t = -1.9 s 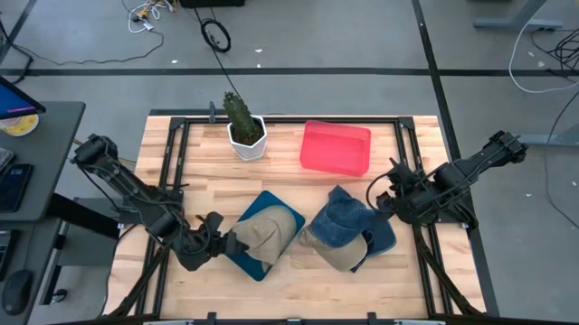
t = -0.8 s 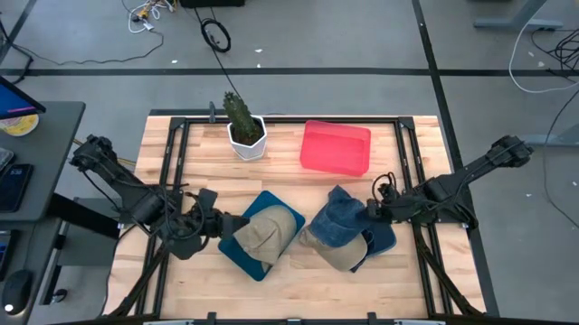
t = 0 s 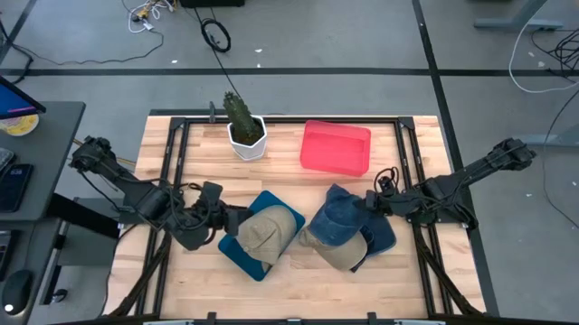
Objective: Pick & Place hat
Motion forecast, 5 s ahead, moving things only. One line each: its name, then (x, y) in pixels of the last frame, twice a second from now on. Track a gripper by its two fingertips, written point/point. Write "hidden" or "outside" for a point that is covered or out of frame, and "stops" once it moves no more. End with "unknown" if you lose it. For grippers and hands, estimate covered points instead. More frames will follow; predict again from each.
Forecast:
blue denim cap: (339, 216) (338, 215) (347, 227) (359, 243) (355, 242) (351, 242) (342, 238) (325, 228) (308, 218) (307, 217) (304, 214)
robot's left gripper: (248, 208)/(254, 211) (250, 201)/(257, 204) (253, 200)/(259, 204) (274, 189)/(276, 201) (277, 187)/(279, 199) (281, 189)/(281, 201) (284, 177)/(284, 188) (286, 176)/(284, 188) (283, 182)/(280, 192) (276, 188)/(269, 197) (278, 187)/(271, 195)
robot's right gripper: (353, 203)/(358, 205) (347, 202)/(347, 202) (355, 215)/(355, 215) (367, 230)/(367, 230) (365, 236)/(365, 236) (366, 239)/(366, 239) (347, 228)/(347, 228) (324, 214)/(324, 214) (313, 196)/(313, 196) (314, 197)/(314, 197) (309, 195)/(308, 195)

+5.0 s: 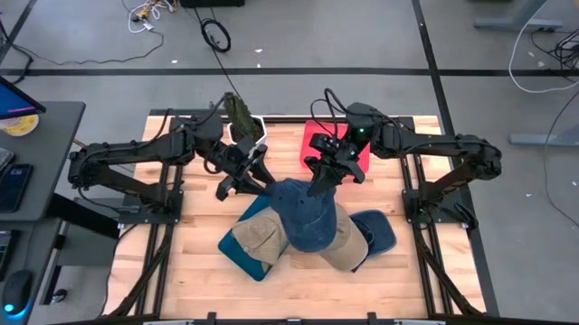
blue denim cap: (304, 214) (303, 215) (296, 215) (287, 200) (282, 169) (280, 159) (282, 160) (285, 162) (295, 164) (301, 164) (303, 162)
robot's left gripper: (278, 187)/(271, 195) (279, 196)/(275, 201) (277, 198)/(277, 198) (276, 197)/(276, 197) (273, 161)/(273, 161) (272, 148)/(272, 148) (287, 148)/(287, 148) (288, 147)/(288, 147) (291, 153)/(291, 153) (292, 156)/(292, 158) (287, 157)/(292, 171)
robot's right gripper: (309, 195)/(308, 195) (304, 194)/(304, 194) (315, 195)/(308, 194) (336, 180)/(335, 172) (355, 170)/(360, 163) (345, 165)/(339, 167) (324, 165)/(318, 167) (317, 170)/(311, 173) (321, 166)/(314, 169) (318, 168)/(317, 168) (321, 164)/(321, 164)

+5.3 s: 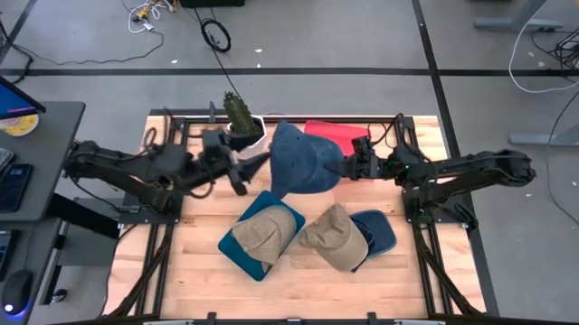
blue denim cap: (304, 161) (316, 149) (328, 136) (334, 133) (330, 142) (327, 149) (328, 148) (324, 150) (324, 147) (319, 140) (332, 157)
red plastic bin: (336, 148) (336, 148) (336, 148) (335, 149) (335, 152) (335, 154) (334, 155) (333, 158) stops
robot's left gripper: (263, 136)/(271, 154) (249, 131)/(259, 148) (272, 157)/(283, 175) (265, 142)/(279, 162) (257, 137)/(271, 157) (254, 128)/(269, 145) (252, 119)/(269, 134) (250, 115)/(267, 130) stops
robot's right gripper: (325, 165)/(325, 165) (336, 153)/(336, 153) (348, 135)/(348, 135) (347, 135)/(347, 136) (338, 146)/(338, 146) (340, 149)/(340, 149) (341, 149)/(341, 149) (334, 153)/(334, 153) (335, 151)/(335, 151) (336, 139)/(336, 139) (350, 150)/(350, 150)

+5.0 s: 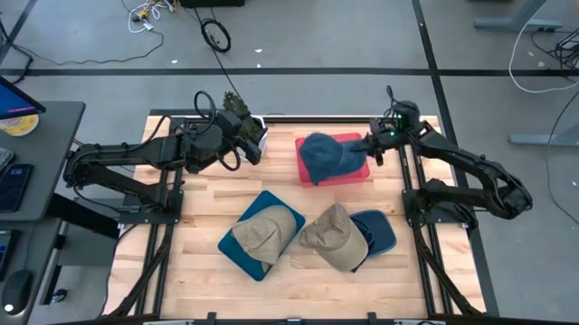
robot's right gripper: (350, 150)/(350, 150) (349, 152)/(349, 152) (344, 147)/(344, 147) (342, 150)/(342, 150) (339, 153)/(339, 153) (337, 155)/(337, 155) (333, 153)/(340, 157) (345, 148)/(358, 149) (352, 146)/(365, 144) (382, 176)/(393, 173) (366, 200)/(376, 199)

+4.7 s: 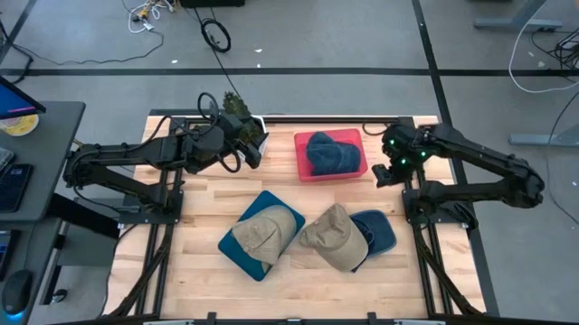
beige cap: (336, 238) (336, 238) (336, 238) (336, 238) (336, 238) (336, 238) (336, 238) (332, 236) (326, 236) (323, 236) (321, 237)
robot's right gripper: (378, 187)/(389, 186) (361, 214)/(370, 213) (351, 232)/(360, 233) (347, 227)/(356, 228) (360, 240)/(370, 240) (358, 245)/(367, 246) (362, 249)/(371, 250) (354, 242)/(361, 245) (348, 237)/(353, 240) (348, 238)/(348, 238) (347, 239)/(347, 239)

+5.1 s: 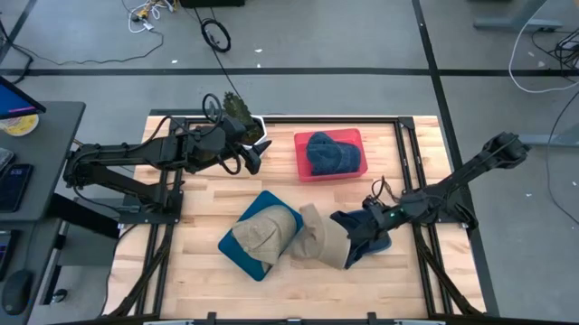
beige cap: (321, 237) (327, 227) (327, 213) (326, 201) (323, 199) (321, 197) (319, 195) (318, 193) (319, 190) (305, 194) (284, 199)
robot's left gripper: (257, 125)/(271, 141) (271, 137)/(279, 152) (270, 167)/(275, 171) (289, 171)/(291, 171) (305, 176)/(303, 174) (304, 189)/(295, 190) (305, 186)/(297, 188) (302, 182)/(302, 182) (301, 183)/(300, 183) (290, 193)/(290, 193) (277, 194)/(277, 195)
robot's right gripper: (348, 238)/(348, 238) (367, 228)/(367, 228) (369, 218)/(369, 218) (370, 207)/(370, 207) (369, 208)/(369, 208) (365, 203)/(365, 203) (360, 201)/(360, 201) (358, 199)/(358, 199) (360, 199)/(353, 200) (355, 200)/(346, 202) (351, 188)/(343, 190)

